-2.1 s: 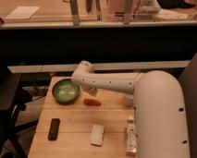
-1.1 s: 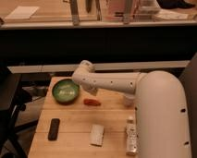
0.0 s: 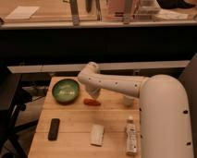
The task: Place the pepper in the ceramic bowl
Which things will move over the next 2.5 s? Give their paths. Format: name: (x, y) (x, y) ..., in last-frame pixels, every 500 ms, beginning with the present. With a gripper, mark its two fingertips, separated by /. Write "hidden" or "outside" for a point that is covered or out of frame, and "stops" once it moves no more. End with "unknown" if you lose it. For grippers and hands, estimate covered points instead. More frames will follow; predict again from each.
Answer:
red pepper: (92, 102) (92, 102) (91, 102) (91, 103) (91, 106) (90, 103)
robot's right gripper: (102, 104)/(86, 95) (102, 108)/(88, 97) (100, 110)/(87, 100) (98, 107)/(92, 102) (95, 104)/(94, 104) (94, 99)/(93, 98)

